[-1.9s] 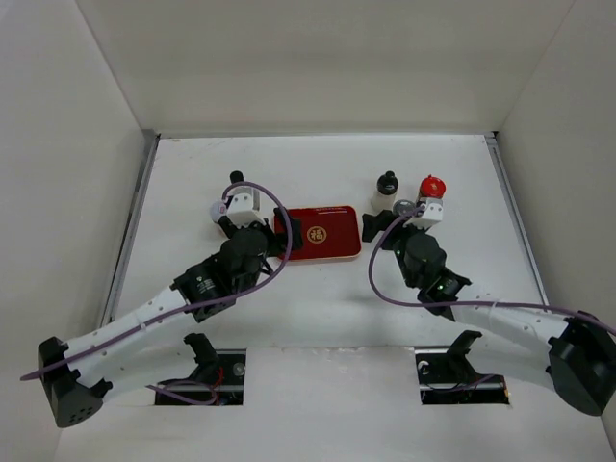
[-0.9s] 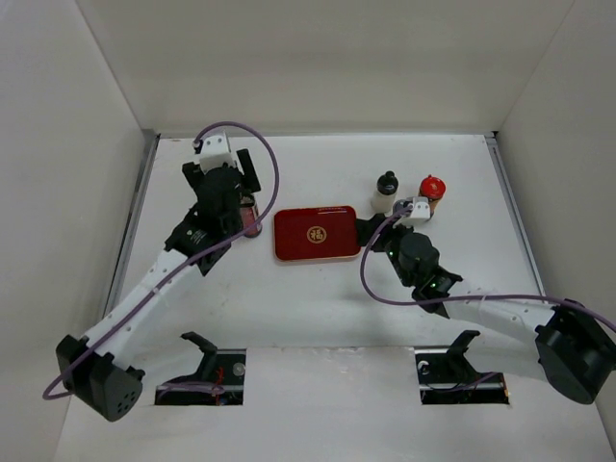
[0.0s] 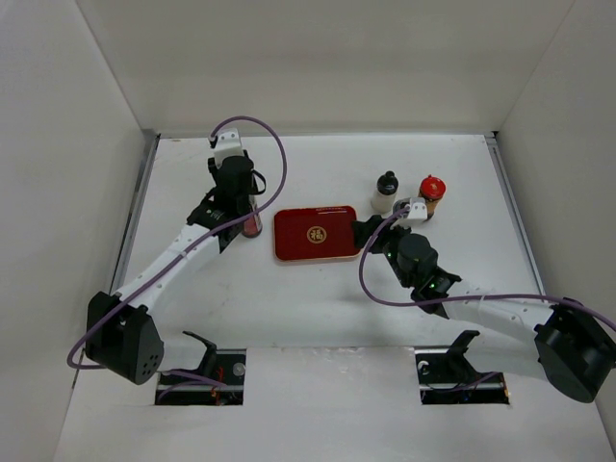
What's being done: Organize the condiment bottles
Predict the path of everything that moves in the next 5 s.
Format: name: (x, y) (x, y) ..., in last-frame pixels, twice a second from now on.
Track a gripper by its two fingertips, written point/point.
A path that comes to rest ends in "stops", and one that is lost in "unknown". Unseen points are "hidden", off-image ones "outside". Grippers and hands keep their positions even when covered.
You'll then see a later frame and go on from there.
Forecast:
tall clear bottle with black cap: (245, 206) (250, 206) (272, 203) (285, 201) stops
glass shaker with grey lid: (399, 221) (399, 221) (399, 221) (399, 221) (399, 221) (399, 221) (399, 221) (399, 221) (386, 214) (338, 207) (319, 212)
robot's left gripper: (231, 175)/(243, 172) (233, 175)/(246, 173) (265, 167)/(278, 166) (277, 168)/(289, 168) (278, 168)/(290, 168) (267, 171)/(304, 169) (271, 239)/(285, 239) (268, 244)/(288, 245) (262, 240)/(283, 240) (255, 237)/(280, 235) (254, 237)/(279, 235)
robot's right gripper: (352, 221)/(376, 220) (352, 221)/(376, 220) (352, 221)/(376, 220) (352, 221)/(376, 220) (352, 221)/(376, 220) (370, 214)/(378, 214) (401, 199)/(433, 207) (384, 206)/(416, 209) (383, 206)/(407, 206) (318, 188)/(341, 184) (306, 202)/(328, 197)

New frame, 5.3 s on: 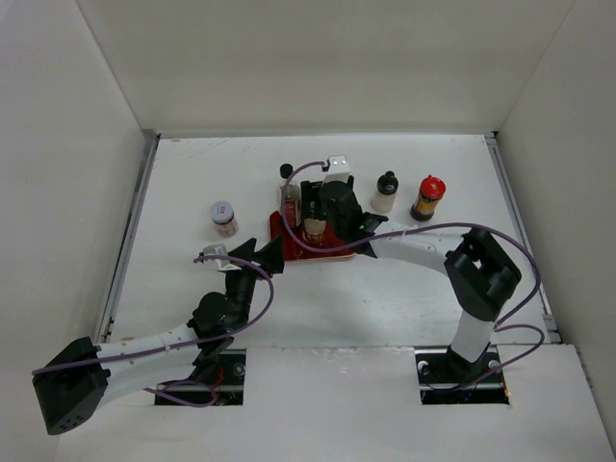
white bottle with black cap: (385, 193) hidden (385, 193) (368, 198) (341, 209) (338, 214) stops
robot's left gripper: (254, 237)/(279, 235) (255, 237)/(280, 235) (256, 239)/(282, 237) (257, 240)/(283, 238) (256, 239)/(282, 237) (244, 235)/(271, 230) (209, 212)/(241, 198) (210, 220)/(238, 208) (212, 219)/(232, 211) (254, 220)/(278, 217) (280, 232)/(303, 233)
robot's right gripper: (303, 199)/(331, 194) (368, 172)/(400, 177) (376, 181)/(402, 185) (367, 187)/(388, 188) (332, 203)/(352, 201) (333, 199)/(364, 198) (356, 209)/(376, 210) (351, 207)/(378, 209) (351, 206)/(378, 208) (354, 208)/(381, 210) (364, 203)/(392, 207)

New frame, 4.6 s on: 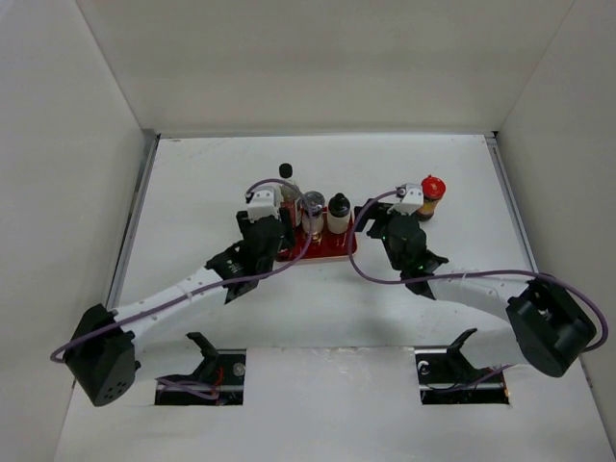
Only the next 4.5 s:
sauce jar with red lid: (428, 198) (428, 198) (428, 198) (428, 198) (428, 198) (414, 208) (380, 224) (350, 231) (343, 231) (340, 232)
robot's left gripper: (263, 225)/(286, 224) (283, 232)/(305, 233) (279, 232)/(301, 234) (265, 233)/(298, 233) (263, 232)/(297, 231) (263, 230)/(298, 228) (256, 228)/(291, 224) (250, 232)/(284, 225) (246, 236)/(280, 229) (229, 244)/(263, 232)
robot's right gripper: (356, 206)/(383, 209) (365, 202)/(395, 206) (414, 184)/(444, 197) (427, 184)/(457, 198) (416, 183)/(445, 194) (417, 197)/(441, 205) (365, 212)/(390, 213) (337, 224)/(361, 222) (328, 225)/(353, 223) (352, 193)/(384, 196)

